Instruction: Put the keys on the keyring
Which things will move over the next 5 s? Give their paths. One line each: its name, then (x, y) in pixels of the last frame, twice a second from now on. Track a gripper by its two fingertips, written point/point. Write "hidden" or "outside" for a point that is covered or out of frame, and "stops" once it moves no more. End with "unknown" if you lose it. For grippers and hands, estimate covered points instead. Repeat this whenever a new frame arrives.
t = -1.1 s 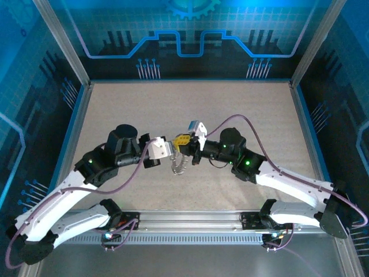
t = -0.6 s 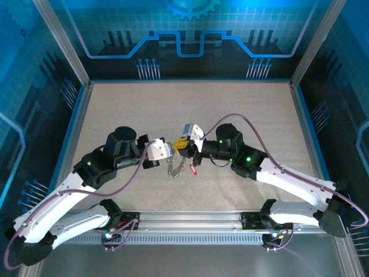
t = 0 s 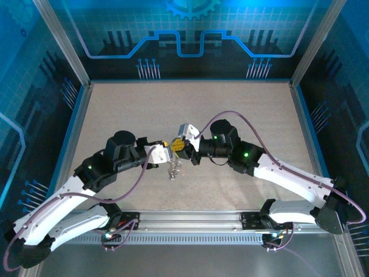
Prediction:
large metal keyring disc: (175, 162) (170, 159) (174, 164) (176, 172) (177, 178) (178, 180) (179, 179) (181, 178) (189, 172) (192, 168) (199, 145)
key with red tag: (181, 171) hidden hidden (187, 184) hidden hidden hidden (184, 193) (196, 188) (204, 183) (210, 161)
key with blue tag: hidden hidden hidden hidden hidden hidden hidden (188, 159) (190, 157) (198, 150) hidden
robot's left gripper: (167, 146)/(167, 146) (169, 145)/(169, 145) (173, 151)/(173, 152) (178, 158)/(178, 158) (180, 163)/(180, 163) (181, 164)/(181, 165) (182, 163)/(182, 164) (184, 159)/(184, 159) (184, 151)/(184, 161) (176, 141)/(180, 162) (131, 118)/(153, 126)
robot's right gripper: (172, 149)/(173, 147) (180, 152)/(181, 141) (189, 155)/(188, 144) (190, 156)/(188, 144) (188, 164)/(185, 151) (189, 169)/(185, 156) (187, 168)/(183, 156) (185, 160)/(185, 159) (191, 157)/(191, 157) (200, 148)/(200, 148) (207, 127)/(207, 127)

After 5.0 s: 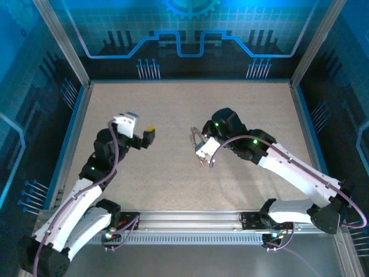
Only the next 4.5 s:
large metal keyring disc: (199, 145) (205, 148) (183, 149) (180, 154) (189, 162) (194, 167) stops
key with red tag: (210, 161) (206, 167) (180, 161) (170, 161) (170, 164) stops
robot's left gripper: (130, 118)/(152, 126) (113, 135)/(129, 125) (110, 137)/(126, 125) (111, 137)/(125, 125) (110, 145)/(123, 131) (104, 151)/(117, 135) (116, 130)/(136, 126) (124, 133)/(144, 135) (116, 134)/(135, 133) (117, 129)/(136, 127)
robot's right gripper: (207, 127)/(207, 127) (208, 123)/(208, 123) (186, 131)/(186, 131) (192, 145)/(192, 145) (206, 155)/(206, 155) (218, 169)/(216, 165) (219, 164)/(218, 149) (236, 139)/(256, 131) (238, 138)/(257, 134) (237, 128)/(256, 124)

